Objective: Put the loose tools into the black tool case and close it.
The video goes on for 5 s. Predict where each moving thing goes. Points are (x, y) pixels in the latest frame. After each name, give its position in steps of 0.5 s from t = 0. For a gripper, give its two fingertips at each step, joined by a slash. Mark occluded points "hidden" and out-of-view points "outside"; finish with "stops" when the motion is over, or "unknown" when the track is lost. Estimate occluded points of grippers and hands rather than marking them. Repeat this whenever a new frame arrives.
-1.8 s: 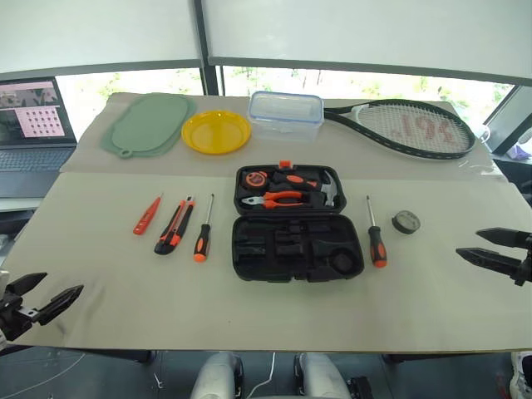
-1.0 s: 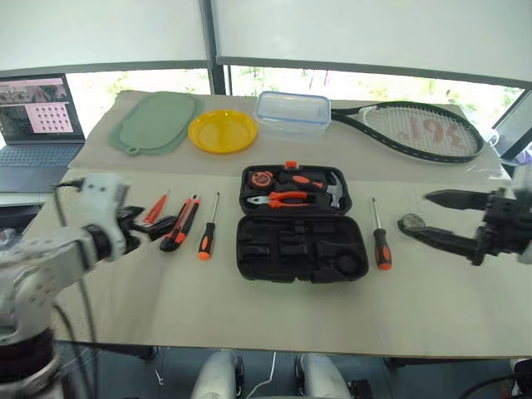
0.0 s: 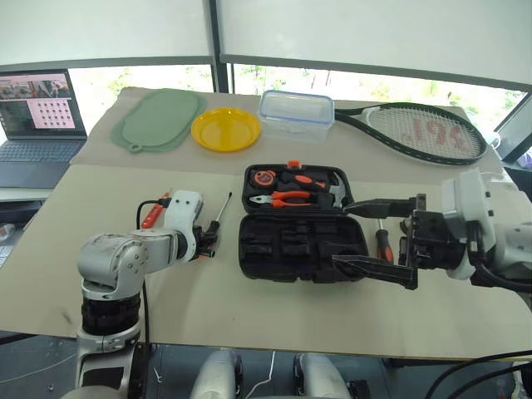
black and orange screwdriver: (214, 228) (218, 179) (262, 179) (283, 210) (286, 217) stops
left gripper: (208, 232)/(216, 238) (212, 186)/(221, 192) (244, 182)/(247, 194) (264, 208)/(264, 218) (273, 210)/(271, 219) (280, 205)/(278, 214) (285, 205)/(282, 213) (288, 210)/(285, 217) (292, 214)/(289, 220) (291, 206)/(288, 212) (253, 206)/(250, 231)
right gripper: (343, 209)/(332, 259) (352, 219)/(337, 263) (391, 222)/(365, 257) (407, 219)/(376, 251) (406, 218)/(375, 249) (403, 219)/(371, 249) (402, 220)/(369, 250) (402, 221)/(370, 250) (403, 222)/(371, 251) (408, 228)/(376, 254) (473, 267)/(434, 283)

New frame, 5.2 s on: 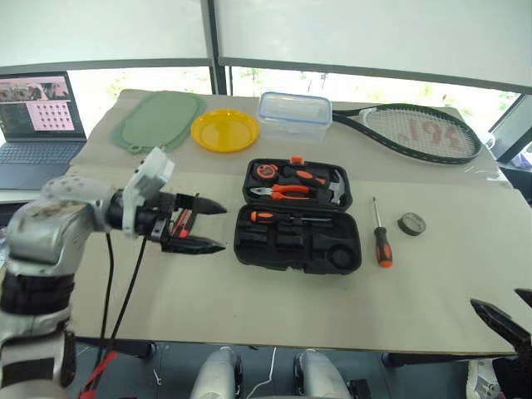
black and orange screwdriver: (381, 238) (382, 239) (362, 235) (336, 230) (311, 225) stops
left gripper: (227, 211)/(225, 248) (237, 212)/(241, 251) (232, 208)/(240, 247) (227, 210)/(235, 249) (221, 212)/(229, 251) (221, 208)/(231, 247) (221, 204)/(233, 243) (221, 202)/(231, 241) (219, 201)/(229, 241) (186, 206)/(202, 237) (142, 210)/(166, 231)
right gripper: (515, 290)/(471, 300) (399, 244)/(367, 249) (377, 236)/(354, 242) (351, 227)/(338, 237) (324, 219)/(322, 232) (319, 216)/(316, 234) (319, 213)/(317, 238) (310, 197)/(306, 207) (301, 221)/(301, 226) (300, 214)/(298, 231) (302, 204)/(298, 236)

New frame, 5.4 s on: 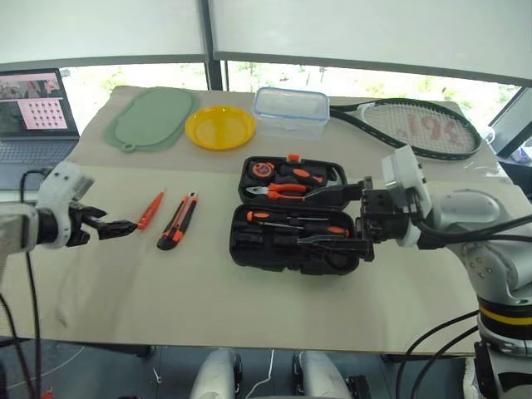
red voltage tester pen: (150, 211) (152, 209) (149, 206) (246, 205) (269, 224) (275, 231) stops
left gripper: (107, 214)/(138, 225) (150, 204)/(165, 213) (145, 204)/(155, 209) (238, 200)/(236, 209) (262, 217)/(258, 227) (270, 224)/(266, 235) (273, 222)/(269, 231) (275, 220)/(271, 226) (274, 224)/(271, 229) (270, 225)/(267, 229) (246, 224)/(247, 231)
right gripper: (303, 197)/(297, 241) (302, 213)/(291, 259) (312, 214)/(300, 259) (330, 235)/(317, 275) (336, 243)/(319, 280) (337, 240)/(318, 277) (338, 237)/(318, 273) (338, 235)/(318, 270) (338, 234)/(318, 268) (338, 233)/(317, 267) (335, 228)/(315, 262)

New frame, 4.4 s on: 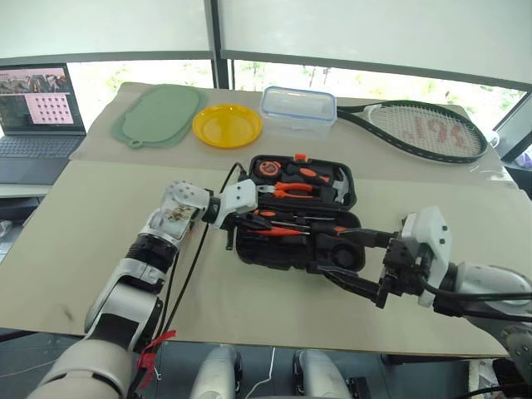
orange and black utility knife: hidden (185, 219) (183, 219) (182, 219) (184, 218) (223, 206) (275, 208) (280, 247) stops
left gripper: (272, 224)/(269, 229) (265, 225)/(262, 230) (170, 217)/(187, 232) (155, 213)/(177, 223) (176, 218)/(195, 223) (212, 208)/(223, 220) (257, 205)/(258, 223) (262, 240)/(262, 255) (267, 229)/(264, 252) (258, 235)/(255, 250) (251, 244)/(248, 250)
right gripper: (338, 234)/(318, 268) (338, 230)/(317, 263) (324, 219)/(310, 256) (312, 220)/(302, 260) (308, 226)/(296, 265) (318, 232)/(302, 271) (332, 239)/(314, 277) stops

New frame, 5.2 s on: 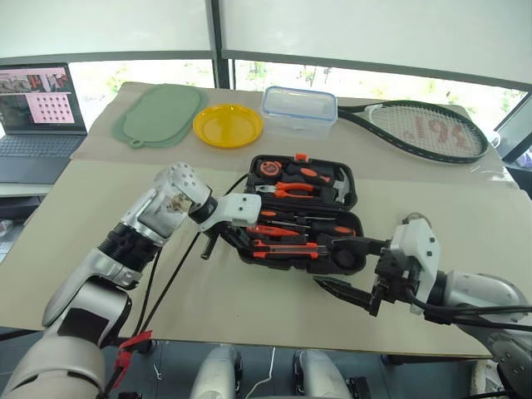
black tape roll: (416, 224) (415, 223) (416, 224) (415, 223) (412, 222) (414, 223) (408, 221) (381, 221) (345, 252) stops
left gripper: (251, 244)/(248, 250) (286, 243)/(282, 247) (285, 247)/(281, 252) (284, 224)/(281, 236) (251, 199)/(255, 233) (252, 195)/(258, 236) (250, 191)/(258, 233) (253, 193)/(261, 236) (252, 194)/(259, 237) (246, 195)/(254, 236) (235, 199)/(245, 236)
right gripper: (332, 242)/(313, 278) (330, 244)/(312, 279) (332, 247)/(313, 282) (355, 244)/(333, 276) (447, 246)/(421, 271) (426, 224)/(402, 243) (398, 218)/(390, 227) (376, 217)/(369, 224) (339, 249)/(332, 264) (341, 243)/(330, 272) (357, 223)/(345, 249)

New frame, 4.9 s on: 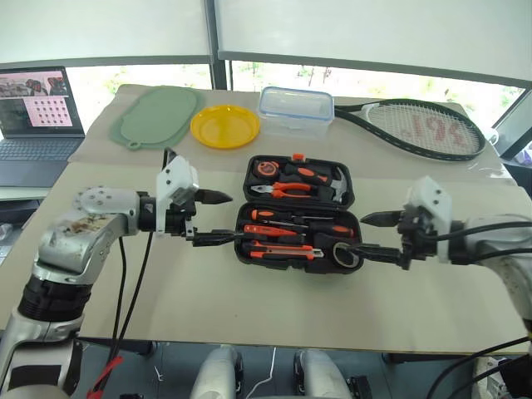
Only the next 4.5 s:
black tool case: (298, 215) (300, 215) (299, 215) (300, 215) (301, 219) (298, 238) (293, 255) (293, 255) (293, 254) (291, 224)
black and orange screwdriver: (286, 216) (287, 216) (287, 216) (287, 216) (288, 221) (283, 239) (278, 256) (278, 256) (278, 255) (277, 235)
black and orange screwdriver: (315, 228) (316, 228) (316, 228) (316, 228) (318, 232) (315, 251) (311, 269) (311, 269) (311, 268) (308, 249)
red voltage tester pen: (272, 230) (273, 230) (273, 230) (273, 230) (275, 238) (269, 258) (263, 276) (263, 276) (263, 275) (261, 255)
orange and black utility knife: (280, 250) (282, 250) (281, 250) (281, 251) (285, 258) (281, 281) (275, 301) (275, 301) (275, 301) (273, 279)
black tape roll: (346, 255) (347, 255) (345, 255) (345, 256) (350, 260) (348, 282) (345, 302) (345, 302) (345, 302) (341, 280)
left gripper: (233, 199)/(244, 235) (245, 199)/(253, 239) (249, 198)/(256, 241) (225, 209)/(229, 223) (234, 226)/(235, 230) (227, 251)/(227, 256) (204, 259)/(209, 271) (218, 237)/(221, 246) (232, 215)/(232, 220) (229, 192)/(230, 198)
right gripper: (360, 220)/(346, 249) (347, 235)/(340, 250) (345, 236)/(345, 241) (363, 221)/(363, 224) (363, 228)/(363, 232) (365, 255)/(364, 259) (381, 269)/(373, 280) (363, 245)/(359, 253) (346, 221)/(345, 226) (350, 199)/(348, 204)

